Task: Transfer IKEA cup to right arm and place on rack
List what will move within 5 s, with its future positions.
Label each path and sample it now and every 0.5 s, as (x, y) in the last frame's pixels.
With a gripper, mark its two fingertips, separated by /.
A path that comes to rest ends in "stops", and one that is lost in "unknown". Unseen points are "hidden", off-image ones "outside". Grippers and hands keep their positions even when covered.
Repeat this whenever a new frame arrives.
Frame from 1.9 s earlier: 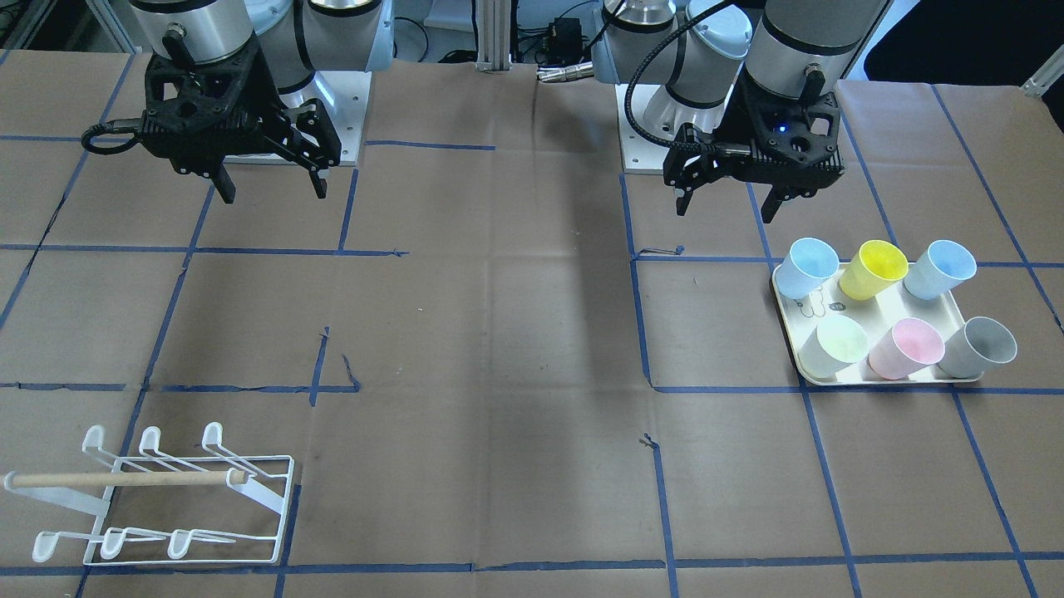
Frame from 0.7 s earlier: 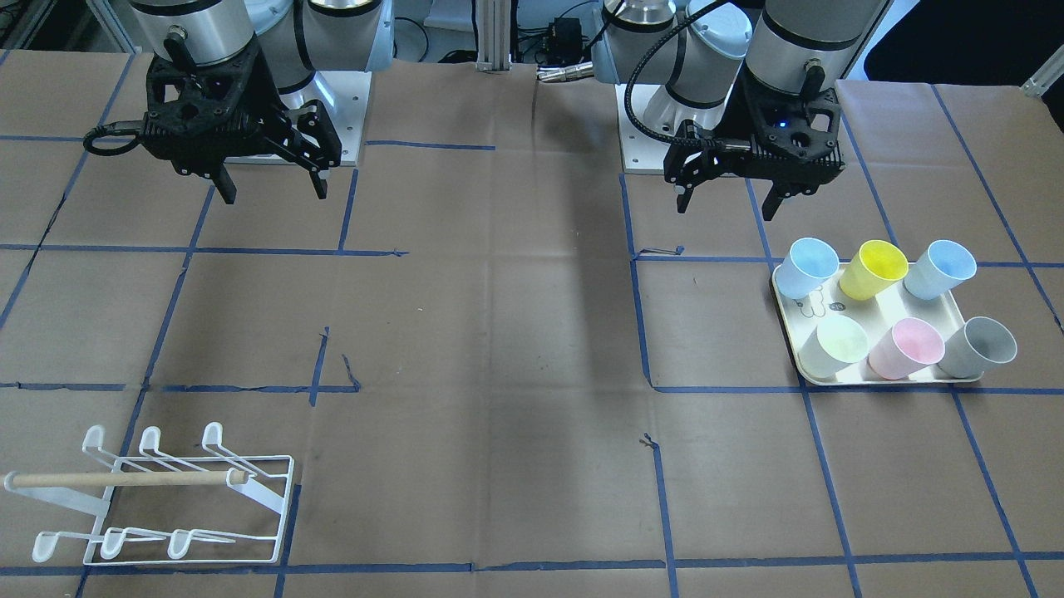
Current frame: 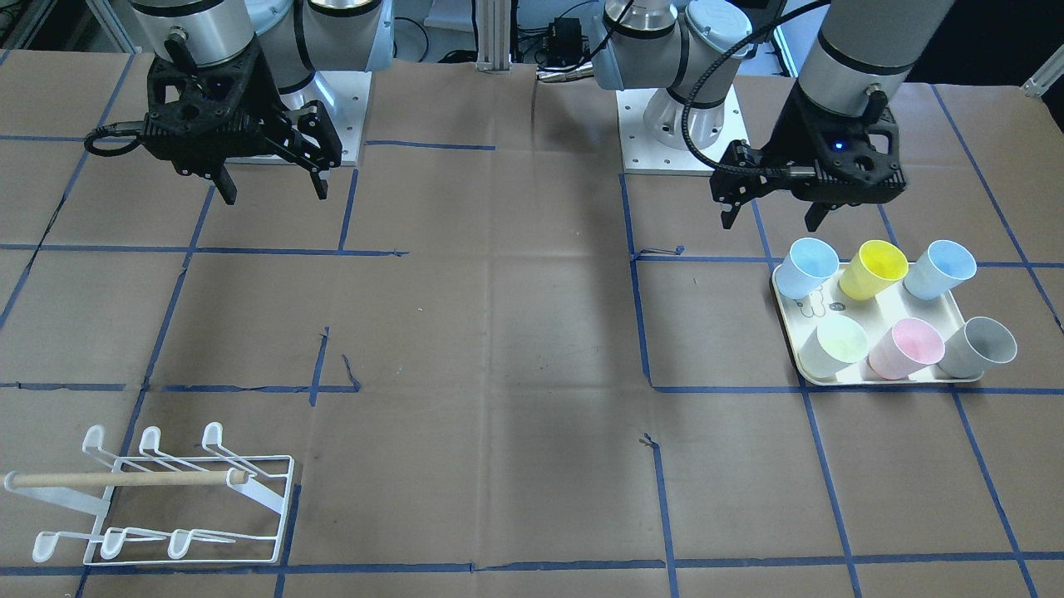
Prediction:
white cup: (833, 346) (833, 346) (833, 346) (833, 346) (833, 346) (833, 346) (833, 346) (842, 350) (880, 343) (903, 337) (875, 339)
robot's left gripper: (807, 227)/(731, 225) (884, 239)/(809, 236) (899, 268)/(829, 264) (887, 312)/(824, 309) (854, 337)/(795, 335) (844, 340)/(787, 338) (835, 342)/(795, 341) (825, 344)/(824, 344) (870, 325)/(869, 325) (919, 303)/(917, 303) (888, 331)/(887, 330)
robot's right gripper: (321, 195)/(239, 200) (321, 195)/(238, 200) (322, 194)/(238, 199) (323, 195)/(240, 200) (323, 195)/(240, 200) (324, 195)/(241, 200) (324, 195)/(242, 200) (325, 196)/(243, 201) (326, 196)/(244, 202) (326, 196)/(244, 202) (342, 234)/(260, 242)

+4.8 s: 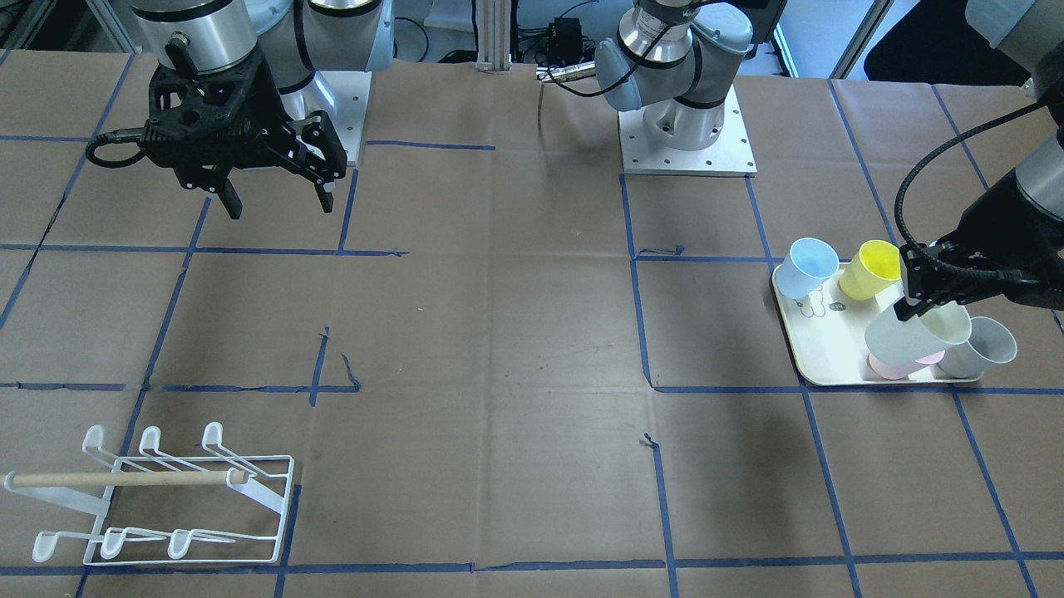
white cup: (916, 334) (826, 345) (737, 357) (652, 365) (605, 347) (559, 328) (526, 314) (507, 304) (492, 296) stops
robot's left gripper: (903, 315)/(901, 314) (872, 349)/(871, 349) (765, 361)/(763, 359) (642, 325)/(641, 323) (588, 281)/(586, 279) (562, 295)/(561, 293) (516, 270)/(515, 269) (499, 261)/(498, 260) stops
robot's right gripper: (328, 209)/(246, 216) (362, 259)/(287, 267) (401, 253)/(353, 269) (385, 229)/(375, 251) (377, 237)/(388, 258) (382, 275)/(394, 292) (408, 294)/(425, 299) (431, 297)/(445, 298) (447, 299)/(458, 298) (460, 304)/(469, 303) (462, 308)/(471, 307)

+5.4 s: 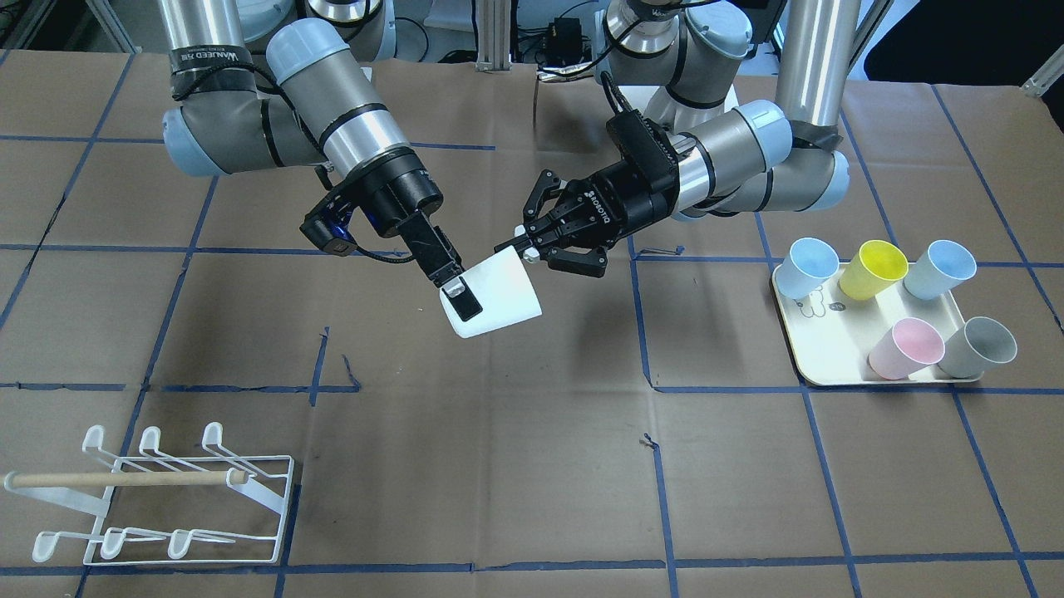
white cup: (492, 296) (493, 294) (494, 293) (494, 291) (495, 289) (445, 311) (392, 335) (337, 361) (232, 431) (127, 502) (117, 527)
robot's left gripper: (497, 259)/(496, 258) (497, 259)/(496, 257) (498, 258)/(497, 256) (506, 270)/(493, 248) (523, 282)/(491, 226) (564, 297)/(520, 230) (646, 332)/(589, 266) (736, 416)/(661, 364) (776, 441)/(691, 420) (794, 319)/(711, 315) (782, 245)/(703, 242)
robot's right gripper: (473, 316)/(479, 314) (478, 315)/(483, 313) (483, 317)/(486, 315) (486, 315)/(488, 314) (486, 316)/(489, 315) (485, 317)/(488, 316) (436, 340)/(438, 344) (332, 377)/(318, 390) (214, 428)/(165, 437) (132, 518)/(62, 522) (132, 562)/(61, 563)

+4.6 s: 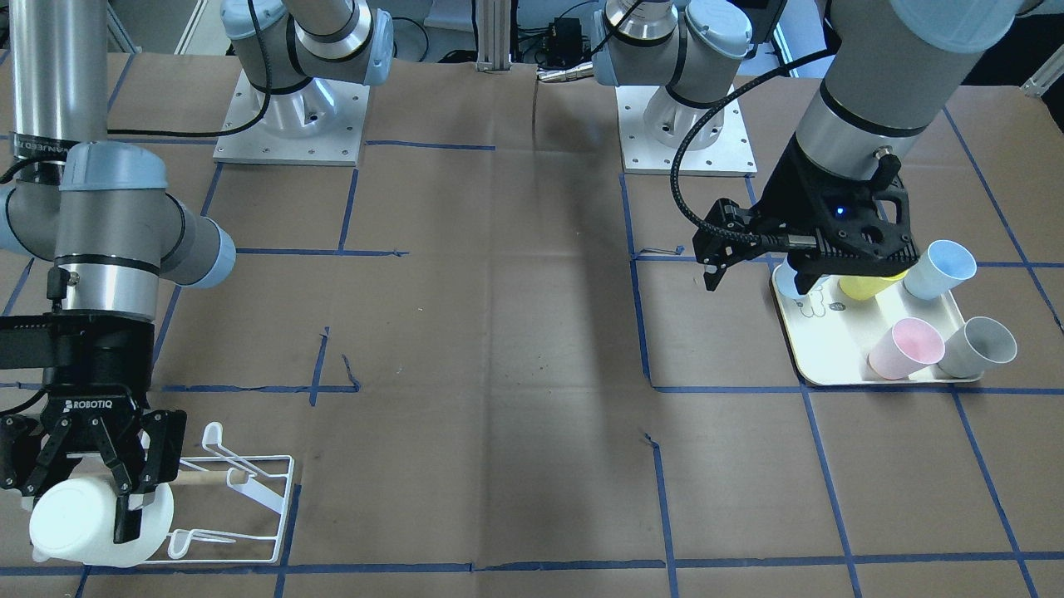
white cup: (100, 520) (123, 529) (146, 538) (164, 544) (176, 546) (187, 549) stops
robot's left gripper: (794, 292)/(712, 289) (780, 237)/(702, 235) (794, 218)/(720, 216) (838, 193)/(772, 190) (865, 202)/(803, 197) (857, 216)/(797, 210) (833, 240)/(777, 235) (822, 255)/(768, 249) (819, 262)/(766, 256) (815, 264)/(768, 260) (794, 265)/(790, 265)
robot's right gripper: (123, 537)/(51, 540) (140, 564)/(69, 565) (166, 567)/(98, 569) (185, 561)/(119, 563) (197, 553)/(109, 555) (189, 548)/(94, 552) (226, 492)/(115, 506) (288, 405)/(184, 431) (325, 332)/(259, 372) (368, 312)/(335, 354) (365, 300)/(357, 336)

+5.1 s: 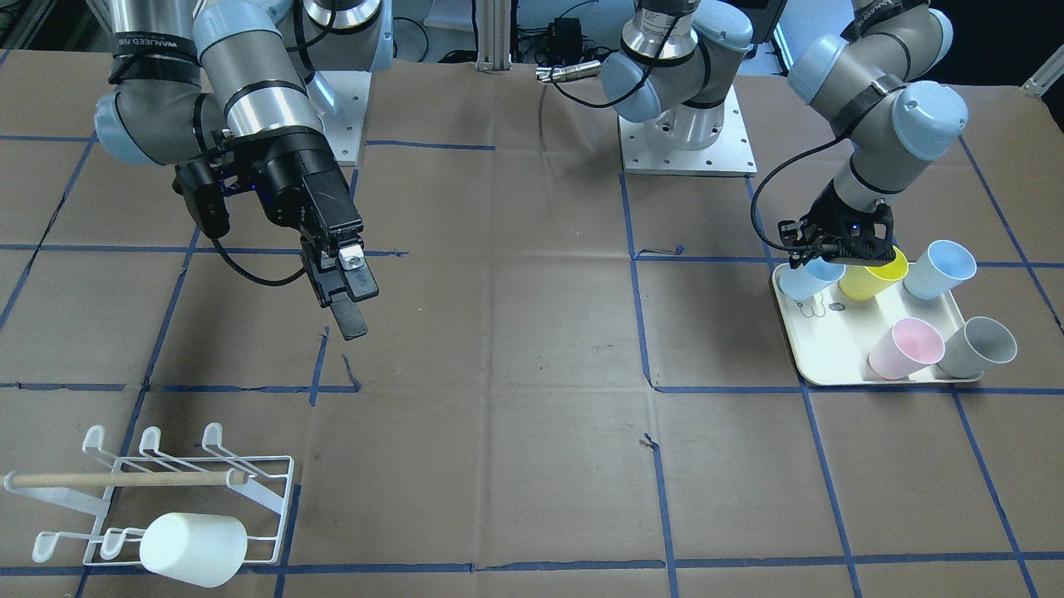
light blue cup: (810, 274) (873, 282) (936, 291) (962, 321) (911, 375) (792, 395) (672, 415) (595, 381) (521, 341) (501, 335) (496, 333)
robot's left gripper: (796, 265)/(794, 265) (835, 265)/(833, 265) (913, 262)/(911, 262) (956, 298)/(954, 298) (916, 344)/(914, 343) (771, 390)/(769, 388) (662, 375)/(661, 372) (603, 340)/(602, 338) (523, 305)/(522, 303) (508, 301)/(507, 300) (500, 299)/(499, 297)
robot's right gripper: (365, 299)/(358, 335) (361, 296)/(361, 331) (359, 296)/(363, 329) (358, 298)/(363, 330) (357, 300)/(365, 330) (356, 301)/(364, 331) (355, 302)/(365, 330) (355, 303)/(375, 323) (388, 300)/(403, 314) (398, 300)/(410, 309) (423, 293)/(430, 300)

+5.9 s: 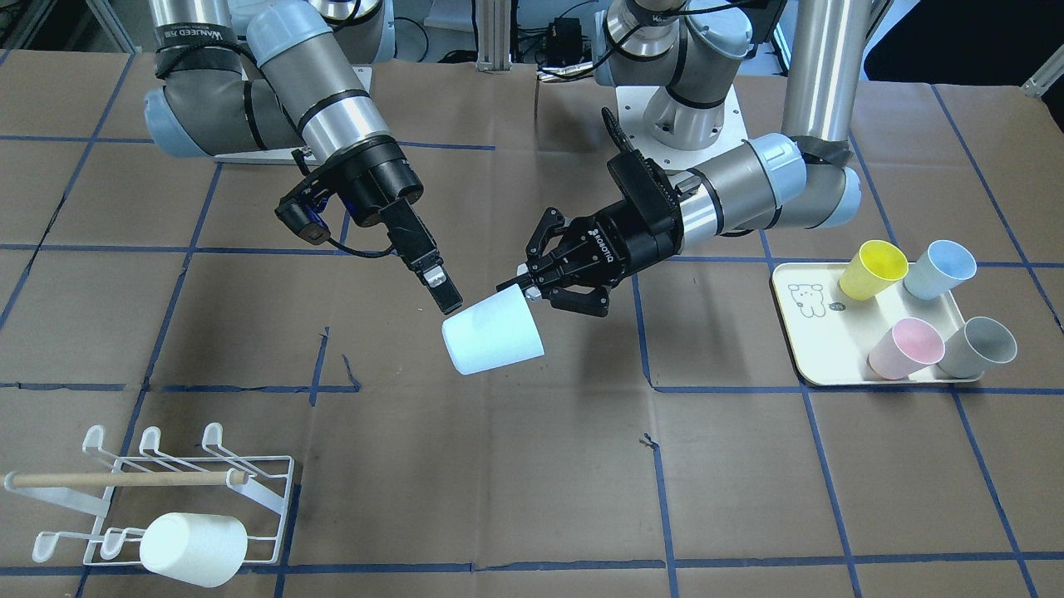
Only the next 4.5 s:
light blue cup: (494, 332) (494, 332) (494, 332) (494, 332) (495, 332) (496, 331) (491, 333) (464, 346) (437, 359) (333, 393)
robot's left gripper: (500, 298)/(499, 296) (500, 298)/(499, 296) (500, 298)/(499, 296) (500, 298)/(499, 296) (500, 298)/(499, 296) (500, 297)/(499, 295) (509, 309)/(501, 295) (528, 322)/(498, 270) (577, 337)/(530, 270) (659, 370)/(598, 306)
robot's right gripper: (453, 306)/(454, 308) (467, 327)/(466, 326) (472, 346)/(470, 342) (475, 355)/(472, 349) (477, 358)/(474, 352) (483, 360)/(480, 355) (484, 358)/(481, 354) (484, 358)/(481, 354) (433, 384)/(437, 379) (302, 421)/(308, 424)

